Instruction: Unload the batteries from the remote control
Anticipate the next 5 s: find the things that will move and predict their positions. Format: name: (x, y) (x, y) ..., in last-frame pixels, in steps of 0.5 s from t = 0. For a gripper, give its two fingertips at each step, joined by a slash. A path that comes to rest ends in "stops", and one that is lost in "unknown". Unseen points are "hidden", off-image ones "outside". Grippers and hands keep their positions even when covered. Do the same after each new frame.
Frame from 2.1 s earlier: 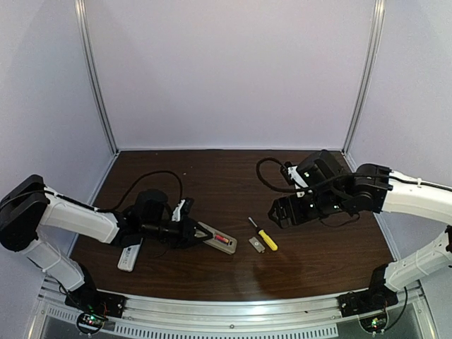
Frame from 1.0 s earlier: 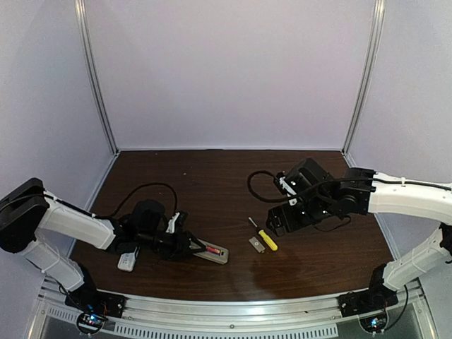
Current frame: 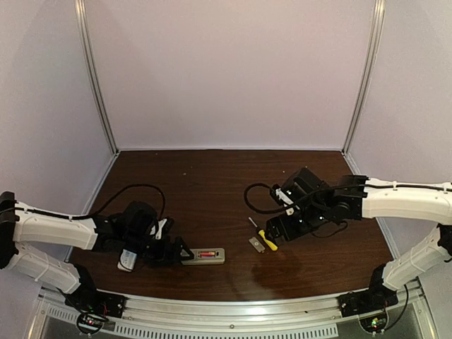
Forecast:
yellow-handled screwdriver: (264, 235) (264, 235) (264, 235) (264, 235) (264, 235) (263, 227) (262, 211) (262, 186) (245, 185) (232, 198) (221, 198)
robot's left gripper: (174, 263)/(193, 257) (167, 249)/(188, 246) (159, 233)/(181, 231) (161, 230)/(183, 228) (163, 227)/(185, 227) (164, 224)/(187, 224) (174, 209)/(193, 205) (177, 192)/(193, 183) (181, 189)/(192, 178) (191, 173)/(199, 160) (198, 179)/(204, 171)
robot's right gripper: (266, 236)/(290, 227) (266, 242)/(289, 232) (268, 248)/(285, 239) (270, 251)/(283, 243) (268, 248)/(277, 243) (271, 246)/(275, 244) (271, 220)/(275, 218) (270, 200)/(274, 198) (254, 204)/(257, 201) (245, 218)/(248, 214) (238, 216)/(241, 211)

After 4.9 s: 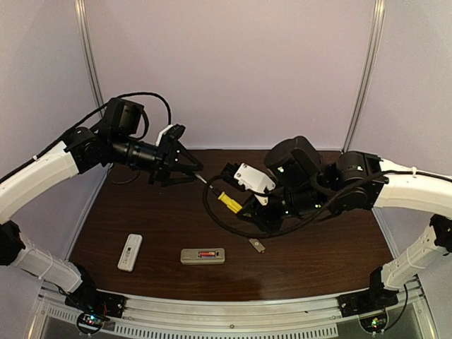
yellow-handled screwdriver: (222, 197) (220, 200) (220, 200) (217, 200) (216, 193) (218, 184) (230, 166) (230, 142) (230, 124) (231, 110) (232, 106)
robot's left gripper: (197, 178)/(203, 169) (206, 187)/(210, 181) (209, 189)/(209, 188) (205, 191)/(205, 191) (203, 188)/(203, 188) (206, 175)/(206, 175) (214, 156)/(214, 156) (213, 135)/(213, 135) (213, 118)/(213, 117) (214, 106)/(214, 105) (215, 101)/(215, 101)
robot's right gripper: (239, 215)/(242, 210) (237, 218)/(240, 213) (237, 217)/(240, 211) (236, 218)/(241, 211) (226, 213)/(252, 189) (224, 189)/(256, 177) (249, 157)/(277, 164) (249, 141)/(268, 156) (241, 120)/(255, 141) (234, 108)/(244, 132) (232, 95)/(237, 122)

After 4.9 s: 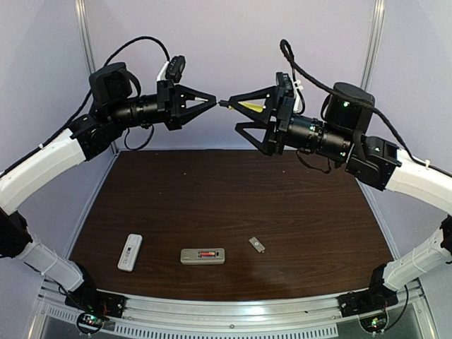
yellow-handled screwdriver: (232, 105) (232, 107) (234, 110) (235, 112) (236, 114) (236, 117) (236, 118) (236, 120) (239, 132) (254, 155) (276, 183)
robot's left gripper: (215, 101)/(215, 101) (215, 103)/(215, 102) (218, 106)/(218, 106) (218, 107)/(218, 107) (220, 111)/(220, 111) (220, 113)/(220, 113) (220, 113)/(220, 113) (220, 122)/(220, 110) (201, 122)/(203, 105) (172, 160)/(189, 155) (156, 197)/(172, 208)
robot's right gripper: (231, 99)/(237, 126) (237, 91)/(238, 118) (235, 98)/(235, 119) (236, 102)/(237, 119) (236, 108)/(238, 121) (237, 111)/(238, 121) (237, 114)/(237, 119) (237, 116)/(237, 120) (237, 130)/(238, 134) (254, 154)/(256, 156) (276, 182)/(280, 184)

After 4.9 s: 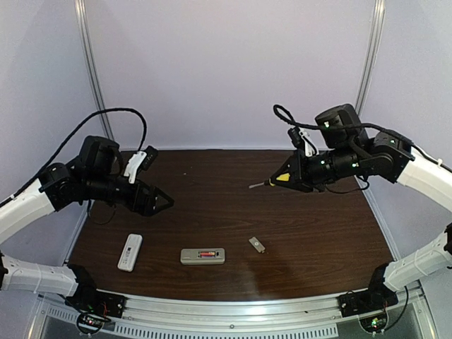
grey remote control with batteries: (203, 256) (203, 256) (203, 256) (203, 256) (203, 256) (203, 256) (208, 255) (223, 253) stops
yellow-handled screwdriver: (273, 182) (292, 193) (295, 197) (297, 197) (297, 192) (300, 191) (304, 192) (306, 193) stops
robot's left gripper: (156, 194)/(173, 203) (164, 203)/(175, 222) (172, 216)/(181, 239) (186, 227)/(194, 249) (194, 234)/(197, 257) (191, 247)/(192, 265) (198, 250)/(199, 264) (213, 250)/(217, 263) (218, 250)/(222, 266) (217, 236)/(223, 263) (199, 209)/(216, 234)
robot's right gripper: (273, 180)/(276, 181) (290, 192)/(294, 194) (292, 194)/(296, 194) (296, 200)/(299, 199) (296, 190)/(300, 190) (297, 191)/(301, 191) (303, 191)/(307, 191) (304, 193)/(309, 193) stops

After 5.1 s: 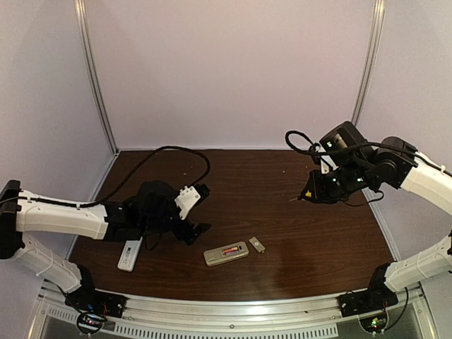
grey remote control with batteries: (226, 254) (226, 254) (226, 254) (226, 254) (226, 254) (226, 254) (226, 254) (227, 250) (227, 240) (228, 229) (227, 223)
yellow-handled screwdriver: (305, 196) (299, 199) (292, 198) (295, 198) (300, 198) (300, 200) (301, 201) (302, 201) (302, 199) (302, 198) (292, 199)
robot's left gripper: (191, 202)/(210, 226) (185, 231)/(197, 256) (190, 242)/(199, 267) (207, 242)/(214, 266) (214, 246)/(221, 267) (217, 247)/(224, 266) (222, 248)/(227, 264) (222, 250)/(226, 262) (223, 240)/(227, 254) (222, 225)/(228, 239) (219, 215)/(226, 229)
robot's right gripper: (303, 195)/(307, 195) (297, 198)/(301, 198) (291, 198)/(295, 198) (293, 199)/(297, 199) (298, 199)/(302, 199) (298, 200)/(303, 200) (299, 201)/(303, 201) (300, 201)/(304, 201) (298, 198)/(302, 198) (299, 198)/(303, 198) (294, 199)/(298, 199)

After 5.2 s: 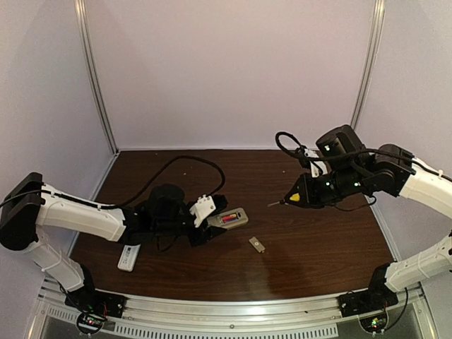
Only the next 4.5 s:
grey remote control with batteries: (226, 220) (232, 227) (236, 225) (237, 226) (237, 226) (237, 228) (236, 229) (236, 232) (233, 236) (232, 238)
yellow-handled screwdriver: (289, 200) (269, 210) (266, 211) (265, 212) (265, 213) (263, 214) (262, 216) (261, 218) (258, 222) (256, 225)
robot's left gripper: (219, 216)/(225, 230) (225, 221)/(230, 236) (229, 220)/(235, 235) (230, 221)/(235, 236) (230, 221)/(235, 237) (229, 223)/(234, 238) (230, 223)/(235, 238) (229, 226)/(234, 241) (228, 228)/(232, 244) (225, 233)/(229, 249)
robot's right gripper: (286, 200)/(290, 200) (266, 209)/(270, 209) (263, 211)/(267, 211) (262, 212)/(266, 211) (263, 212)/(267, 212) (261, 213)/(265, 213) (262, 214)/(266, 214) (259, 219)/(263, 218) (256, 223)/(260, 222) (252, 231)/(255, 229)

